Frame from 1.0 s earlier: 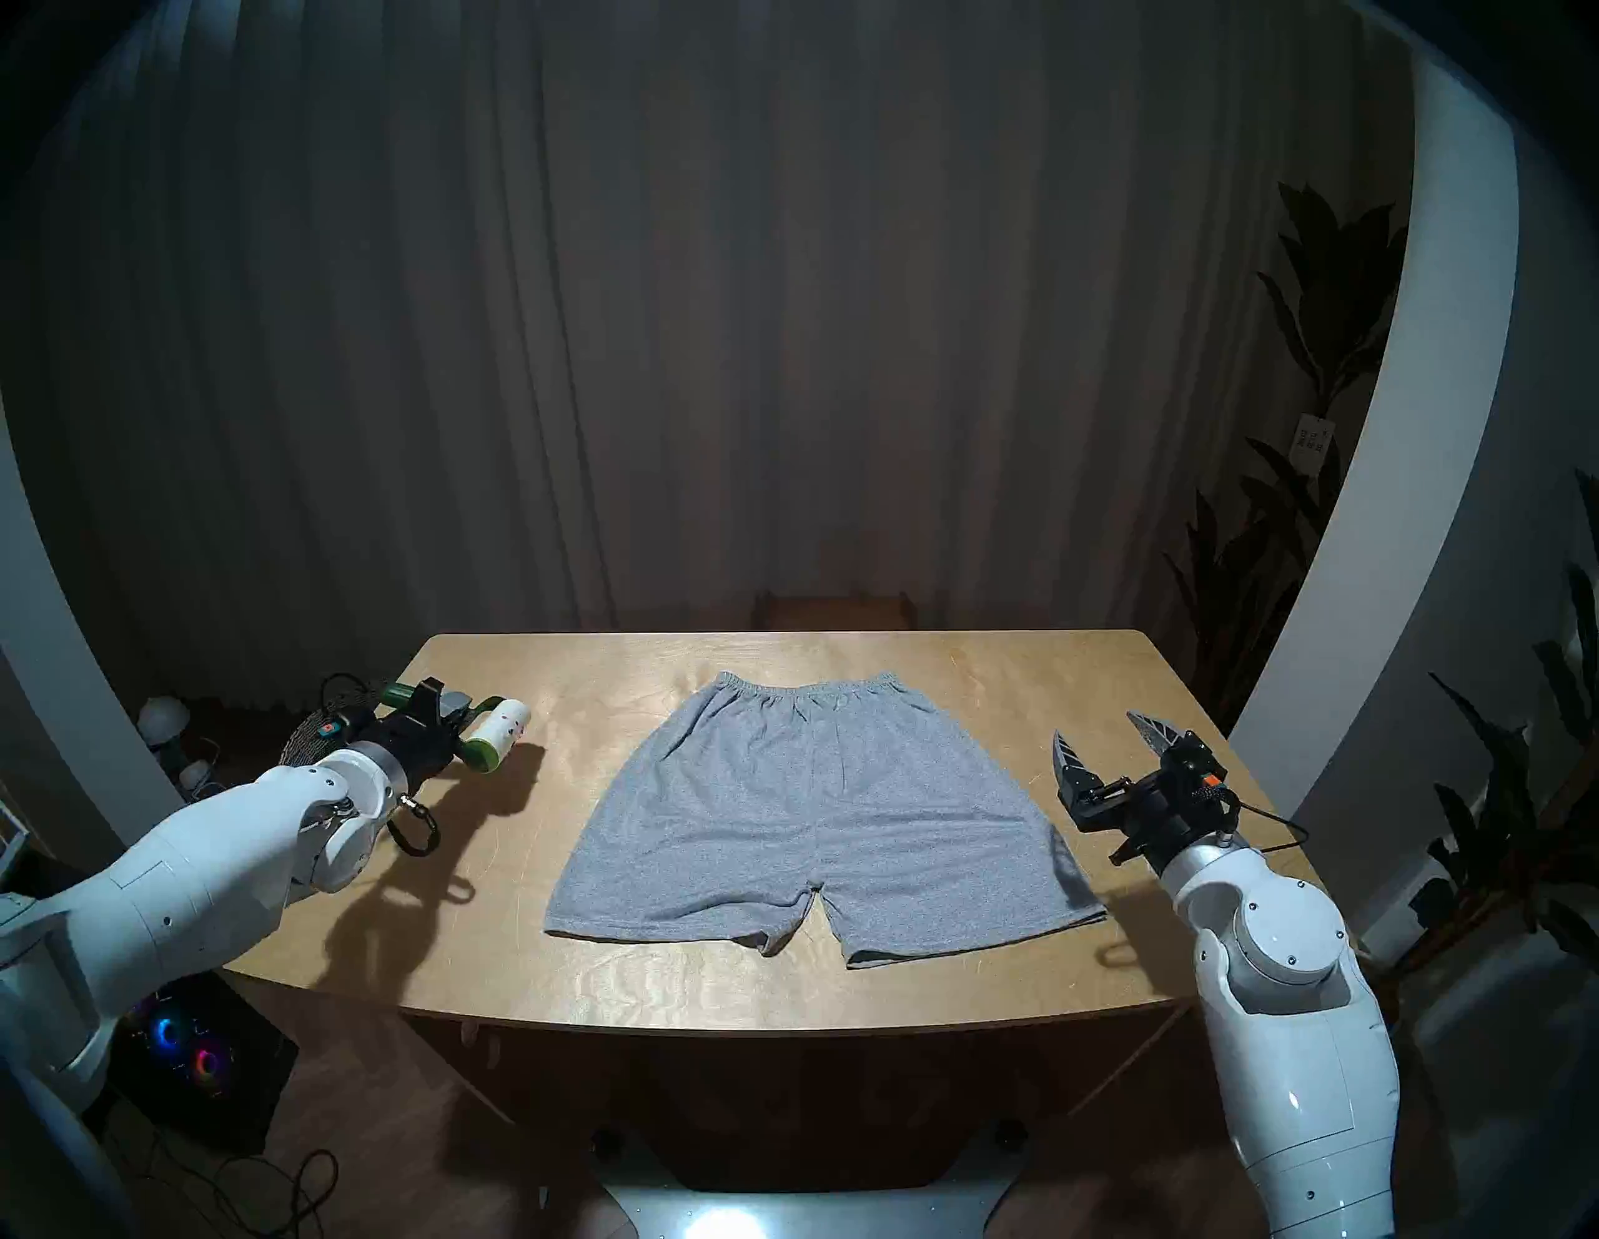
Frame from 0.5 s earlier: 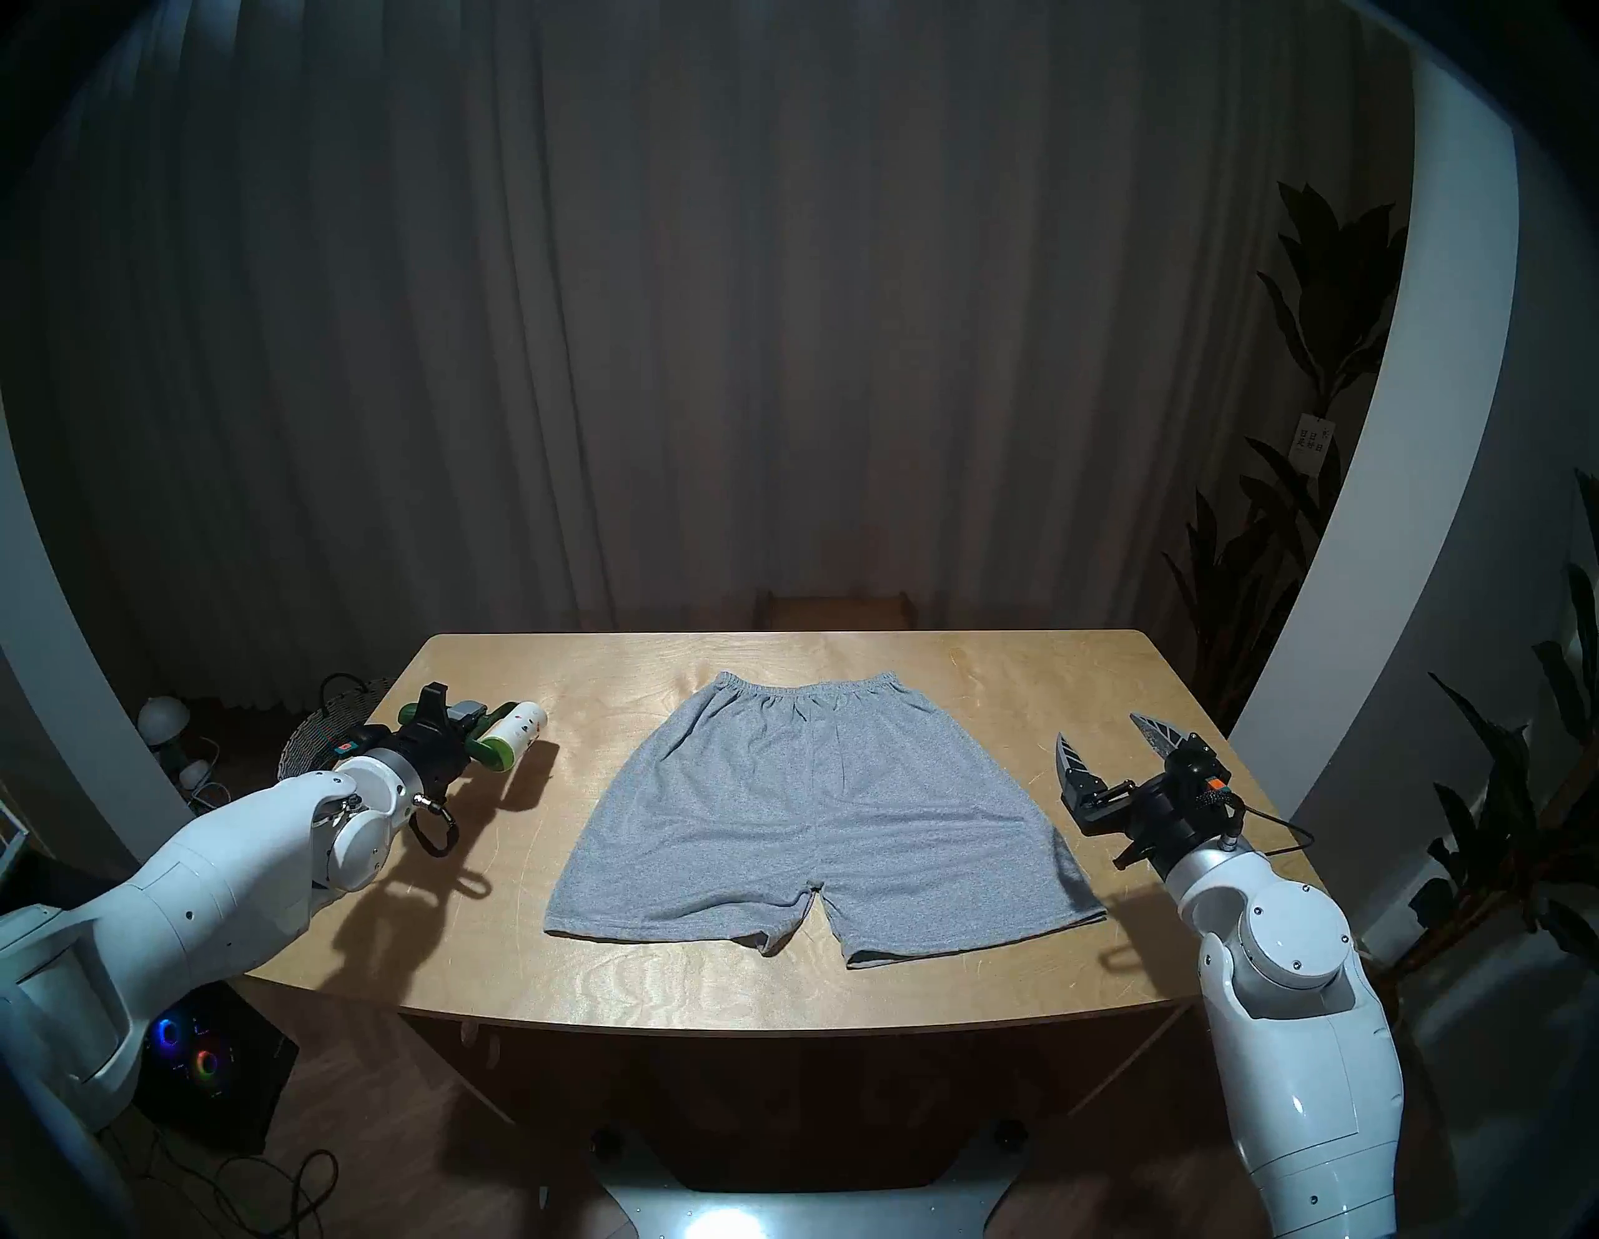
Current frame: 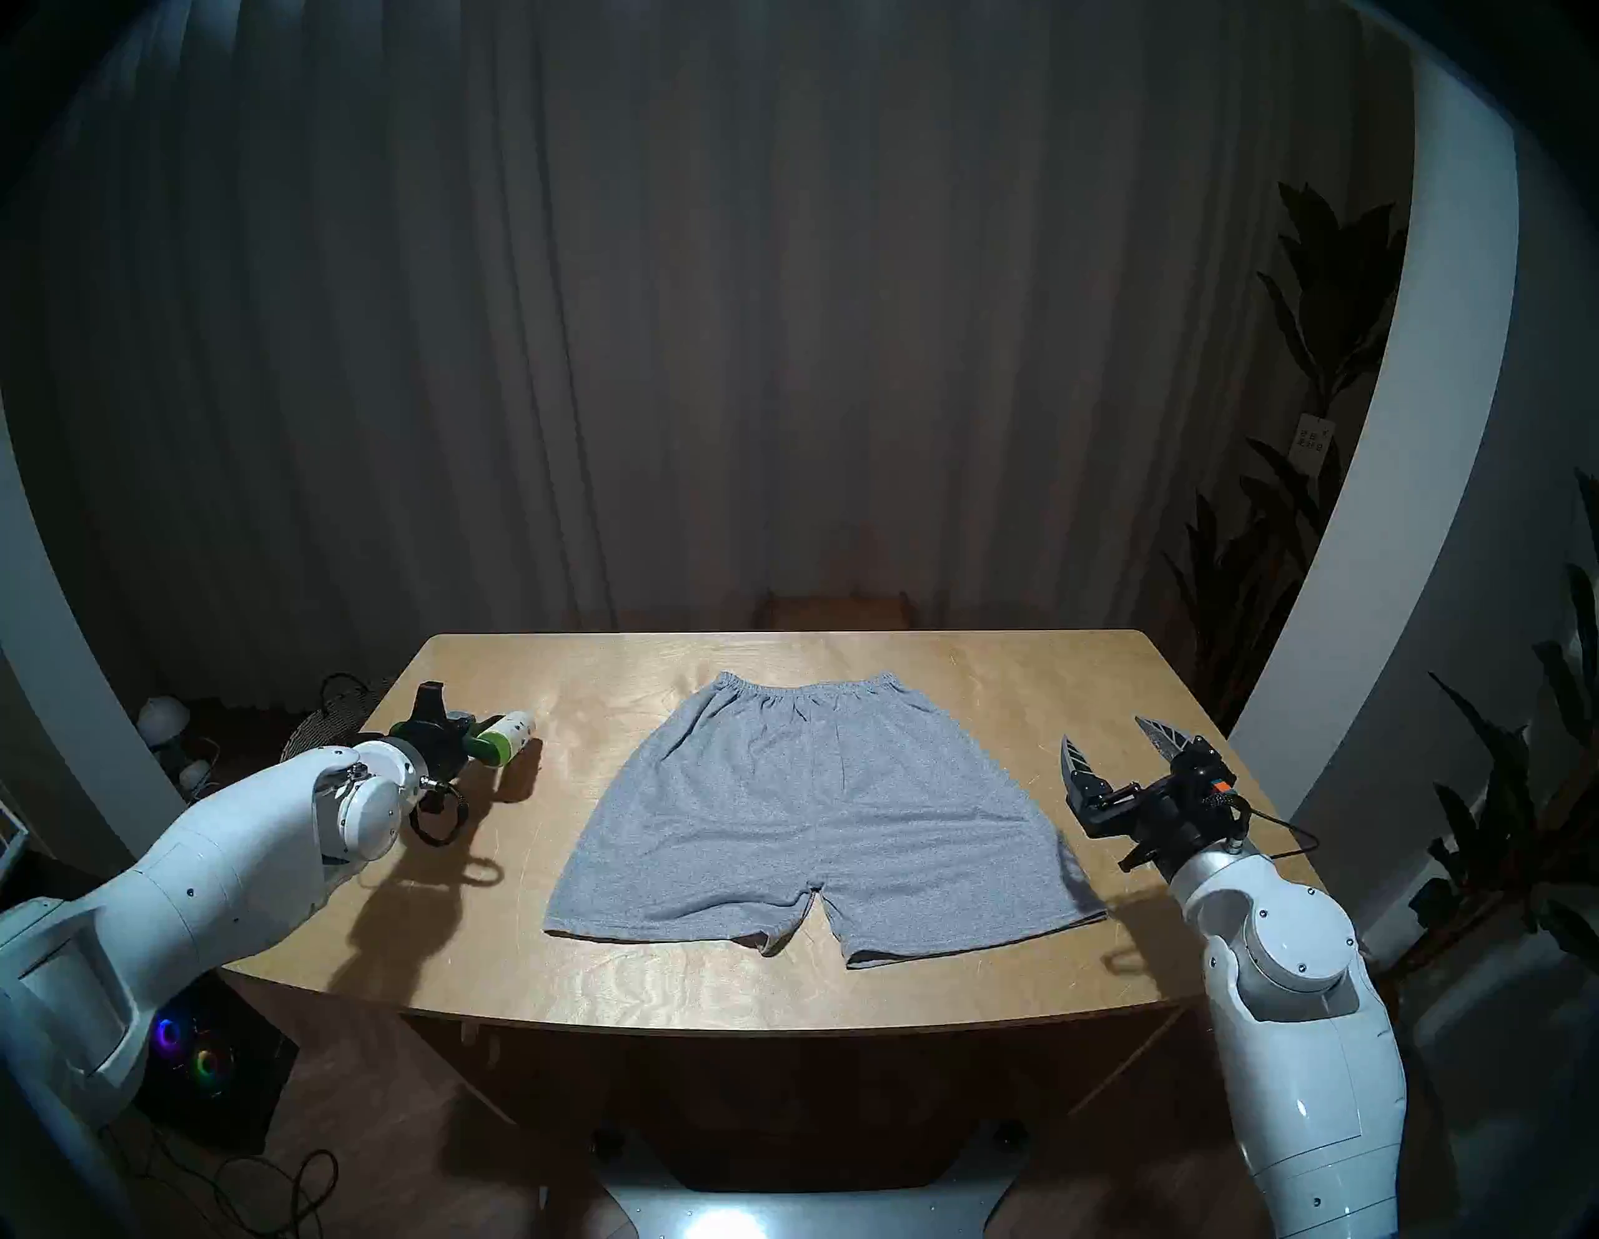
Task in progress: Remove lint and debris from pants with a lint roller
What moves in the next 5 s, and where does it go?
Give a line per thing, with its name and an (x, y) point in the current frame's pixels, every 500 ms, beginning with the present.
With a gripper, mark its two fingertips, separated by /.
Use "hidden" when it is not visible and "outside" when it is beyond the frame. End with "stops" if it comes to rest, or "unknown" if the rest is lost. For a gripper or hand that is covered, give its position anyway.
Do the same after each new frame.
robot's left gripper: (475, 726)/(475, 721) (461, 744)/(461, 738) (478, 751)/(478, 743) (478, 764)/(480, 708) (465, 778)/(470, 719) (447, 727)/(473, 672) (447, 682)/(490, 644) (435, 648)/(491, 633) (424, 625)/(486, 628) (438, 617)/(501, 631) (454, 613)/(517, 626)
robot's right gripper: (1133, 719)/(1063, 737) (1141, 722)/(1072, 738) (1149, 723)/(1081, 738) (1150, 718)/(1082, 733) (1141, 710)/(1073, 726) (1132, 707)/(1066, 724) (1116, 692)/(1050, 708) (1092, 670)/(1024, 685) (1076, 648)/(1008, 663) (1040, 636)/(974, 654) (1014, 626)/(950, 643)

